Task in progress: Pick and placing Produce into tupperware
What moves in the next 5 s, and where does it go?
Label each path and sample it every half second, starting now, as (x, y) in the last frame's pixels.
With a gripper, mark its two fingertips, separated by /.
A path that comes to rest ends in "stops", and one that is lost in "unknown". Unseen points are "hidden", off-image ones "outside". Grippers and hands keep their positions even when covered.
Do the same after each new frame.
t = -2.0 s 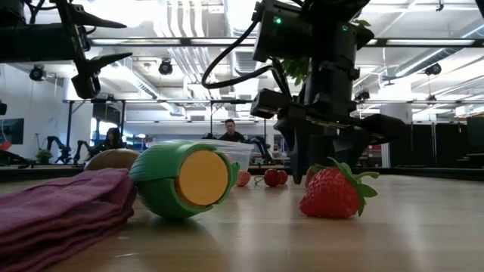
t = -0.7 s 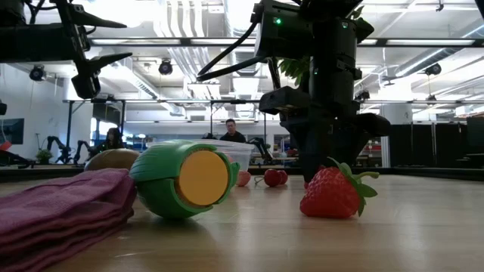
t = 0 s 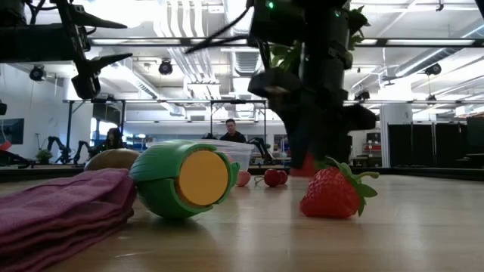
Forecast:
red strawberry: (306, 165) (248, 137) hidden hidden hidden hidden hidden hidden hidden hidden hidden
right gripper: (296, 168)/(321, 169) (239, 136)/(259, 140) (200, 134)/(217, 138) (214, 123)/(233, 126) (251, 131)/(265, 131) (280, 112)/(288, 114) (295, 129)/(301, 132) (298, 151)/(302, 155) (289, 163)/(293, 166) (283, 169)/(287, 172) (281, 175)/(284, 178)

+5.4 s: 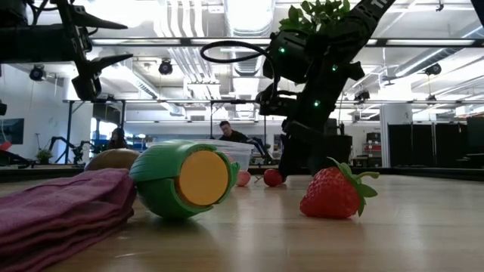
dark red cherry: (281, 178) (278, 168) (274, 141) (223, 96) hidden hidden hidden hidden hidden hidden hidden
dark red cherry: (272, 178) (267, 178) (264, 177) stops
right gripper: (278, 179)/(282, 182) (272, 169)/(276, 172) (268, 141)/(273, 144) (216, 97)/(221, 99) (206, 135)/(215, 138) (247, 128)/(253, 132) (267, 150)/(273, 154) (261, 156)/(268, 161) (257, 163)/(263, 168) (252, 170)/(258, 175) (248, 177)/(253, 181)

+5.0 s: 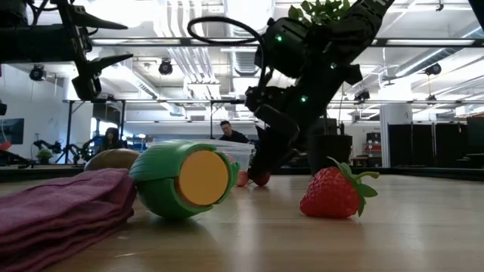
dark red cherry: (261, 177) (261, 177) (263, 177) (261, 164) (240, 122) hidden hidden hidden hidden hidden hidden
small pink fruit: (241, 178) (241, 178) (241, 178) (241, 178) (241, 178) (241, 178) (241, 178) (231, 178) hidden hidden hidden
right gripper: (248, 177)/(253, 181) (249, 177)/(255, 183) (254, 179)/(260, 185) (254, 165)/(259, 169) (227, 125)/(233, 128) (197, 137)/(208, 140) (230, 142)/(238, 145) (242, 172)/(247, 175) (228, 160)/(234, 165) (219, 159)/(226, 165) (216, 168)/(222, 175)

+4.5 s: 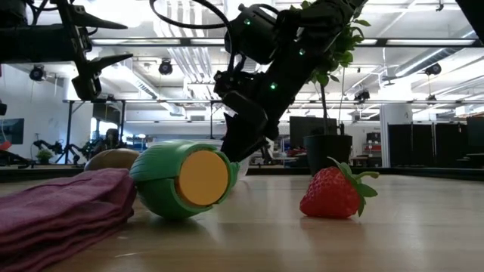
red strawberry: (336, 192) (336, 192) (336, 192) (336, 192) (336, 192) (336, 192) (336, 192) (336, 192) (342, 194) (350, 195) (349, 195)
right gripper: (219, 159)/(226, 165) (216, 168)/(222, 175) (222, 174)/(227, 179) (219, 159)/(224, 164) (240, 135)/(245, 139) (262, 110)/(267, 114) (290, 97)/(296, 101) (318, 126)/(327, 130) (325, 149)/(338, 159) (333, 164)/(356, 182) (341, 164)/(386, 180)

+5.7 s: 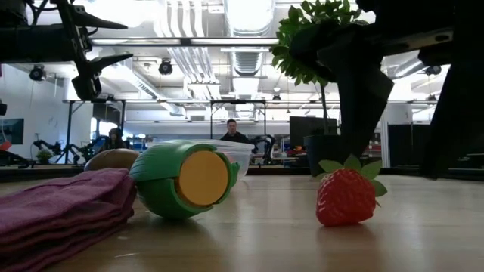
red strawberry: (348, 193) (348, 193) (347, 193) (347, 193) (335, 190) (335, 189) (335, 189) (337, 189) (247, 79) (215, 96) (206, 125)
right gripper: (351, 163)/(429, 178) (315, 157)/(388, 168) (299, 166)/(363, 182) (304, 180)/(366, 198) (300, 189)/(341, 207) (319, 190)/(346, 212) (323, 192)/(346, 212) (325, 193)/(343, 209) (234, 82)/(245, 86) (204, 101)/(219, 103) (200, 129)/(213, 131)

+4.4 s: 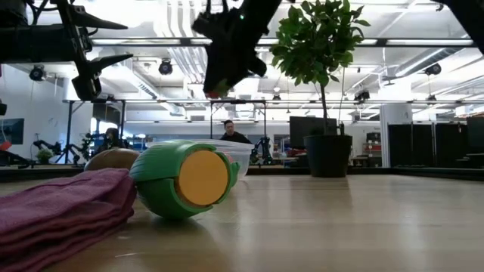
red strawberry: (217, 88) (206, 125) hidden hidden hidden hidden hidden hidden hidden hidden hidden
small green vegetable: (222, 176) (222, 176) (222, 176) (222, 176) (222, 176) (219, 176) hidden hidden hidden (188, 107) hidden
right gripper: (206, 94)/(221, 96) (197, 131)/(209, 133) (216, 122)/(227, 124) (208, 133)/(229, 138) (200, 145)/(231, 152) (211, 156)/(241, 164) (200, 150)/(234, 162) (190, 163)/(223, 173) (193, 174)/(216, 181) (170, 111)/(199, 113) (179, 115)/(192, 120)

